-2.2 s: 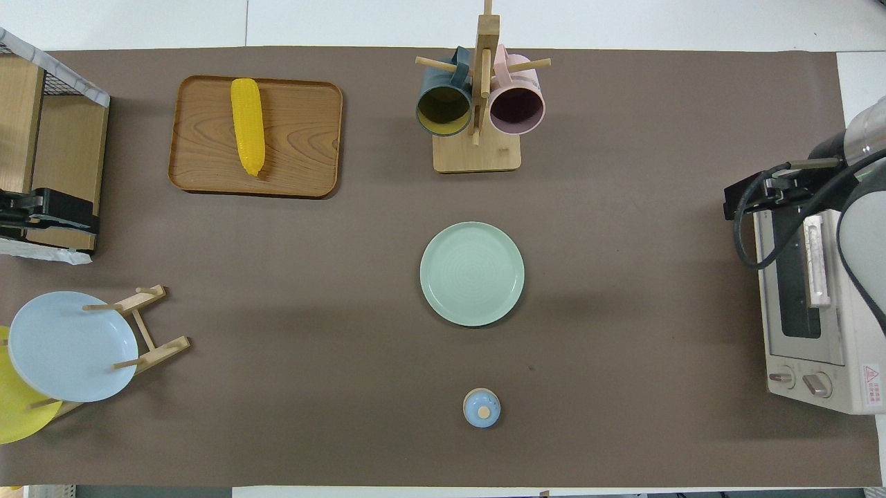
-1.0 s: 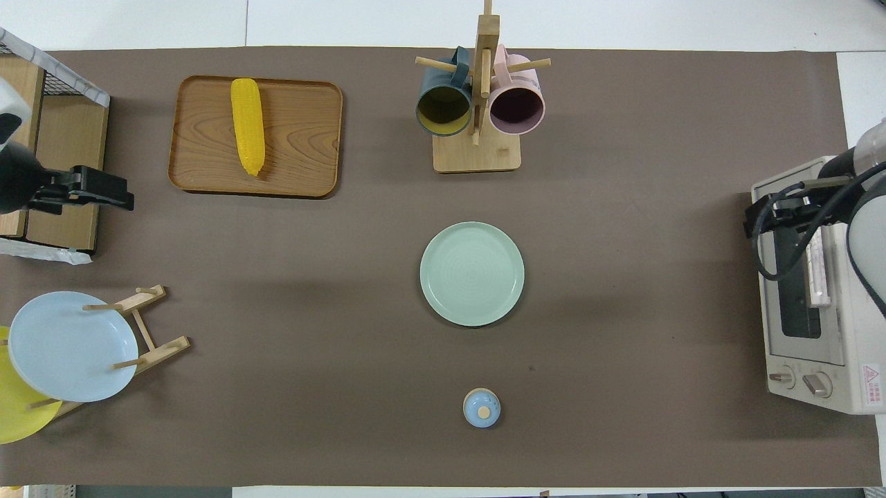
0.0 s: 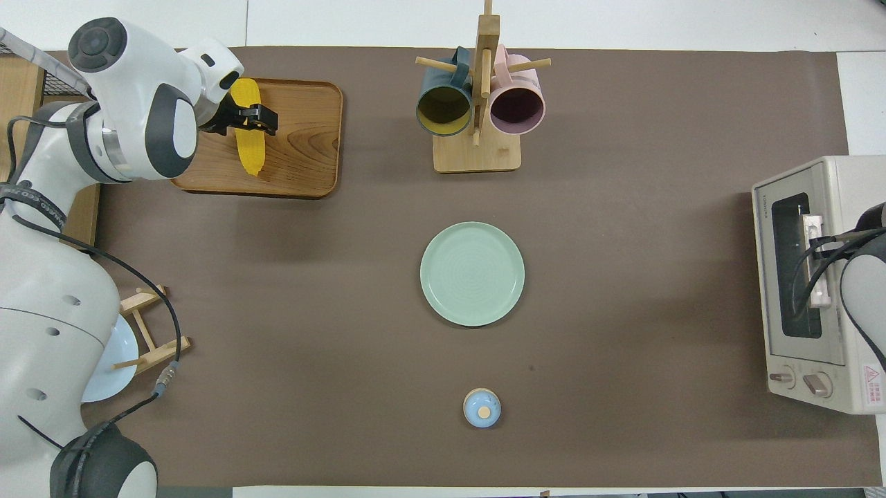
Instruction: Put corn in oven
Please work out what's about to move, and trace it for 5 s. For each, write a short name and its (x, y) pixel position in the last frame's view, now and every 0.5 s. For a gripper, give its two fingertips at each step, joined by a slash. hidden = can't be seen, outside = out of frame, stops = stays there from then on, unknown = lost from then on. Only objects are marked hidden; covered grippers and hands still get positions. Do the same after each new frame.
yellow corn cob: (248, 126) (254, 126) (262, 129) (378, 212) (451, 267) (464, 278) (461, 279) (458, 279) hidden (462, 279) (468, 278)
toaster oven door with glass window: (796, 263) (794, 263) (764, 264) (732, 268) (721, 271) stops
robot's left gripper: (268, 127)/(222, 127) (265, 128)/(241, 127) (269, 130)/(245, 132) (386, 206)/(359, 211) (485, 278)/(460, 282) (485, 276)/(459, 280) (368, 194)/(315, 214) (172, 188)/(109, 198) (107, 219)/(37, 226) (106, 222)/(35, 227) (116, 217)/(45, 221)
robot's right gripper: (829, 253)/(828, 253) (817, 254)/(816, 254) (757, 253)/(756, 253) (690, 253)/(690, 253) (671, 256)/(670, 256) (653, 257)/(653, 257) (660, 237)/(642, 236) (539, 254)/(502, 254) (445, 282)/(411, 282) (426, 290)/(399, 291) (425, 290)/(405, 290)

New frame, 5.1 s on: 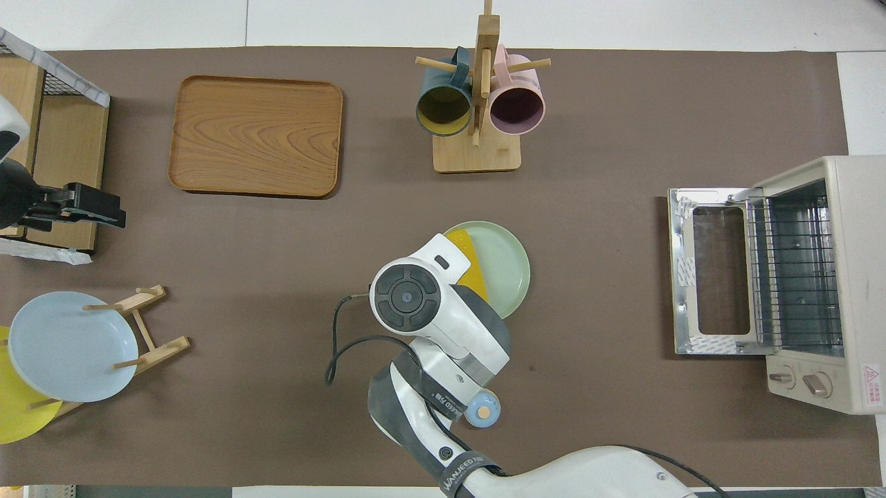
yellow corn cob: (469, 278) (470, 278) (470, 277) (471, 277) (474, 275) (478, 273) hidden (656, 230) hidden hidden (803, 271)
robot's right gripper: (428, 290)/(403, 290) (434, 278)/(409, 278) (438, 276)/(414, 277) (439, 280)/(420, 280) (432, 278)/(429, 278) (446, 270)/(445, 270) (531, 242)/(529, 242) (590, 244)/(588, 244) (665, 245)/(663, 245) (718, 255)/(716, 255) (726, 268)/(724, 268)

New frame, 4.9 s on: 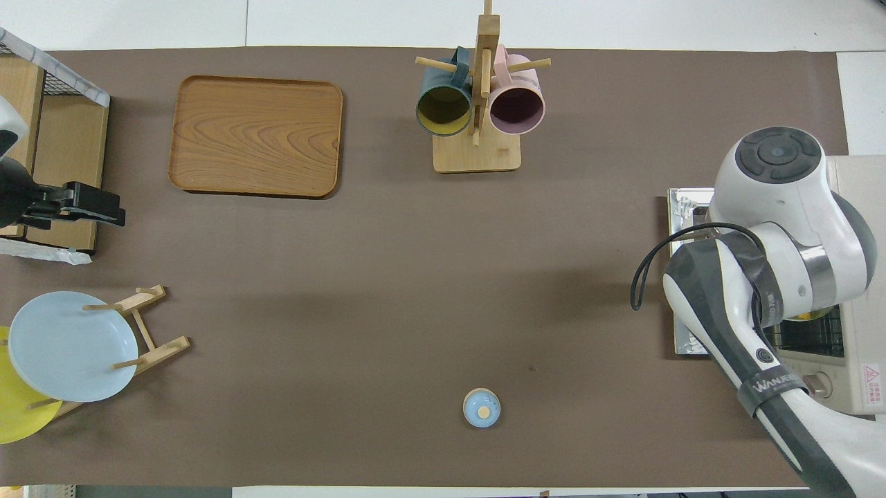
toaster oven door with glass window: (717, 271) (717, 271) (717, 271) (717, 271) (717, 271) (717, 271) (717, 271) (717, 271) (720, 270) (724, 269) (741, 266)
robot's right gripper: (724, 266)/(723, 266) (743, 270)/(742, 270) (753, 267)/(722, 270) (696, 242)/(663, 243) (666, 249)/(635, 251) (674, 258)/(644, 258) (669, 259)/(665, 259) (663, 262)/(662, 262) (662, 264)/(661, 264) (671, 265)/(670, 265) (719, 254)/(718, 254)

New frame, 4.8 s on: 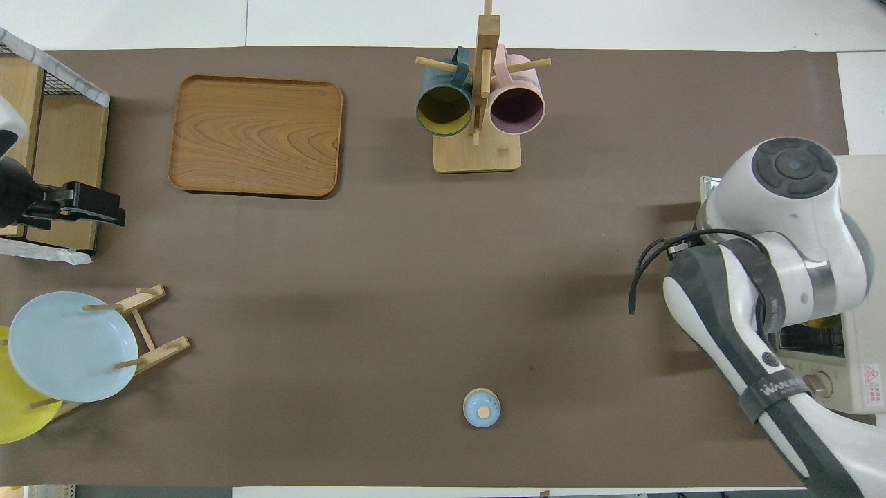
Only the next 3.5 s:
toaster oven door with glass window: (732, 267) (762, 264) (796, 263) stops
robot's right gripper: (698, 257)/(697, 257) (783, 251)/(783, 251) (824, 255)/(824, 256) (823, 228)/(796, 233) (814, 212)/(745, 229) (801, 223)/(733, 241) stops

